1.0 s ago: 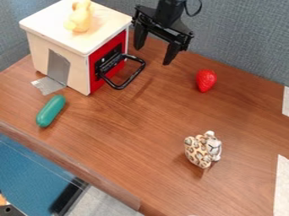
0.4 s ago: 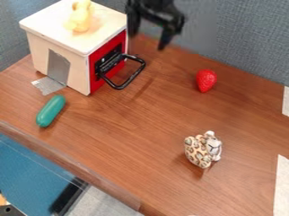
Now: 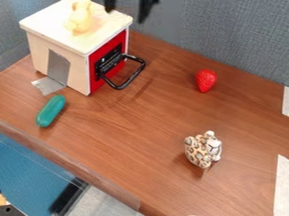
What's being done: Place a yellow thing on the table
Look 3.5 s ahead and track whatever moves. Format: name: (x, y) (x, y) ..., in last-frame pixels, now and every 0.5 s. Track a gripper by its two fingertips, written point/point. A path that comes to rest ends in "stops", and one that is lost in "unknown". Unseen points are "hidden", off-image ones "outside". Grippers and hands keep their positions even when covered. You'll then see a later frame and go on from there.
yellow plush duck: (79, 17) (79, 17) (79, 18) (78, 24) (75, 42) (84, 99) (88, 127) (93, 141)
black robot gripper: (108, 12)/(141, 22) (77, 5)/(109, 15) (69, 13)/(95, 22) (74, 26)/(90, 34) (74, 44)/(91, 52) (85, 99)/(100, 107) (88, 127)/(102, 135) (85, 131)/(108, 144)

